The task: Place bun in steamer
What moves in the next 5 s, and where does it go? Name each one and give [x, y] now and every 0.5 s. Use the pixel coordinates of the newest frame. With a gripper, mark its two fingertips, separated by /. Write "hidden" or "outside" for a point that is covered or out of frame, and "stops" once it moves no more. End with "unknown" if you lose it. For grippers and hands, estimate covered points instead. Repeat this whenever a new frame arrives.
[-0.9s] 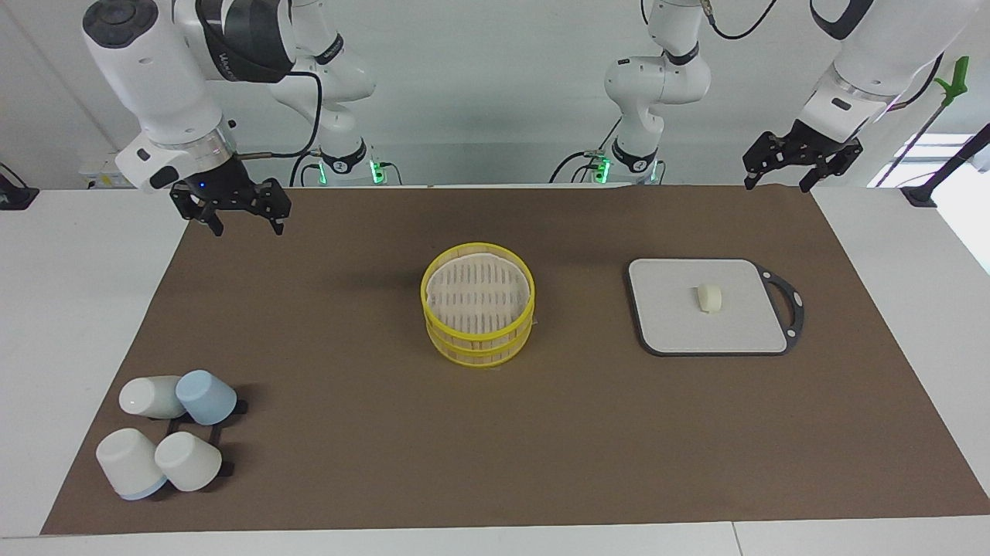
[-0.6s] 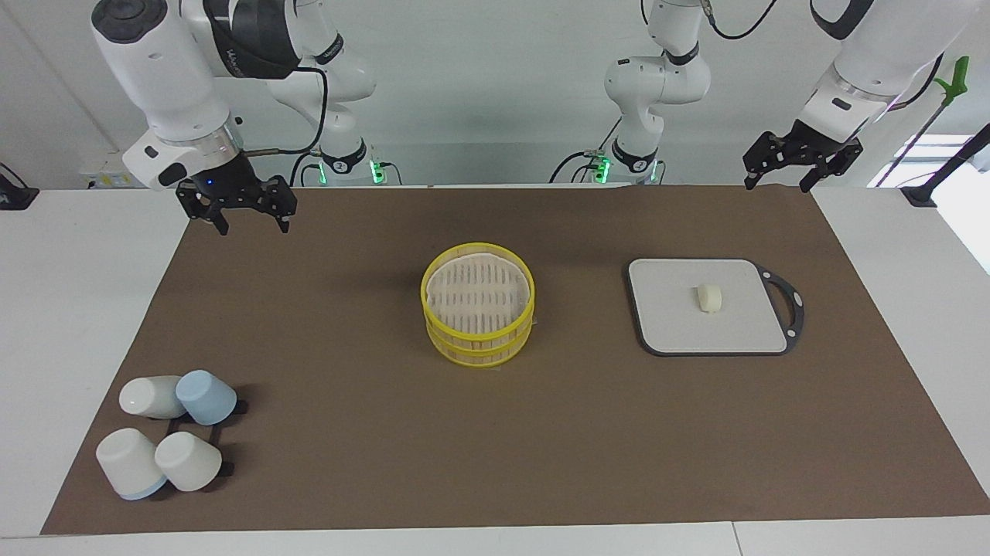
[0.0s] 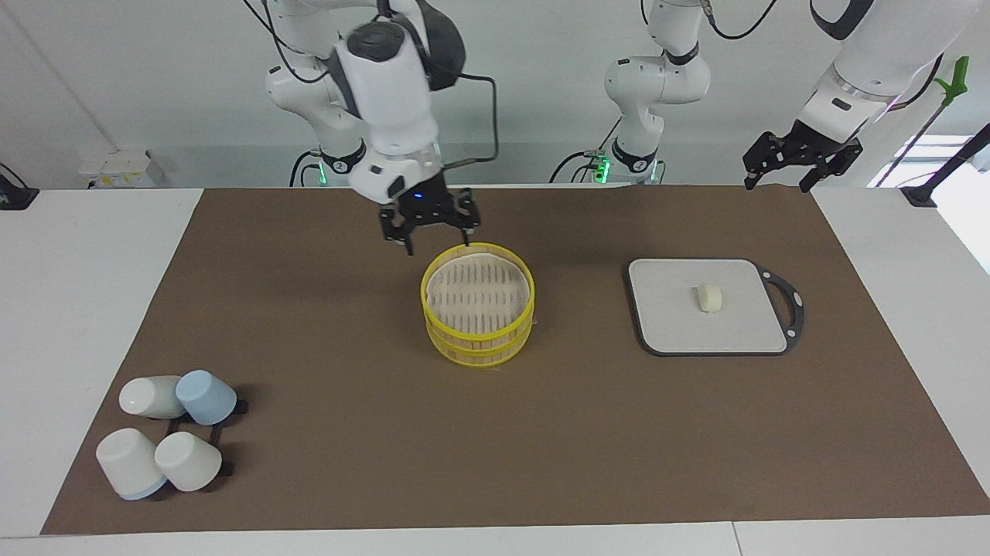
yellow-rimmed steamer lid: [478, 292] [478, 292] [477, 292] [401, 294] [276, 297] [201, 306] [203, 307] [204, 307] [219, 310] [401, 285] [459, 292]
small white bun: [708, 298] [708, 298] [708, 298] [708, 297] [707, 294] [658, 288] [493, 286] [481, 299] [475, 300] hidden hidden
robot's left gripper: [752, 186]/[803, 188] [720, 238]/[765, 239] [689, 284]/[729, 286] [688, 294]/[727, 298] [700, 299]/[708, 300] [650, 286]/[659, 285] [485, 287]/[493, 286] [469, 303]/[480, 302] [489, 292]/[530, 282] [658, 245]/[701, 235] [731, 224]/[779, 221]
robot's right gripper: [412, 253]/[463, 245] [495, 286]/[538, 283] [497, 294]/[534, 291] [520, 285]/[524, 285] [350, 275]/[355, 274] [265, 280]/[270, 278] [270, 281]/[275, 279] [272, 281]/[276, 279] [281, 284]/[286, 282] [473, 270]/[477, 269] [517, 291]/[522, 290]

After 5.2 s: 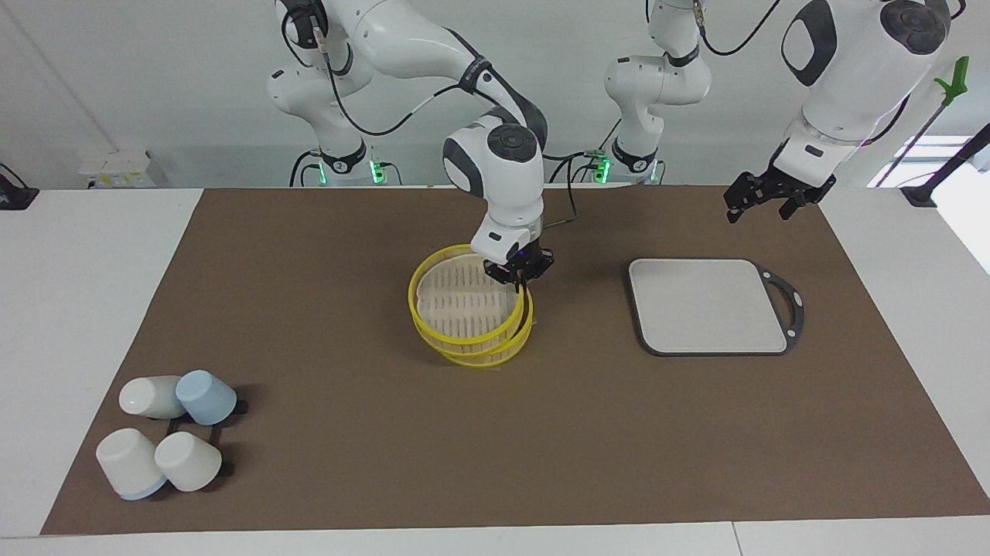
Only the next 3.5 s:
robot's right gripper: [518, 291]/[523, 291] [528, 290]/[532, 290] [522, 297]/[536, 295] [450, 288]/[499, 284] [289, 225]/[343, 222] [259, 240]/[313, 234] [248, 239]/[303, 236] [240, 233]/[296, 230]

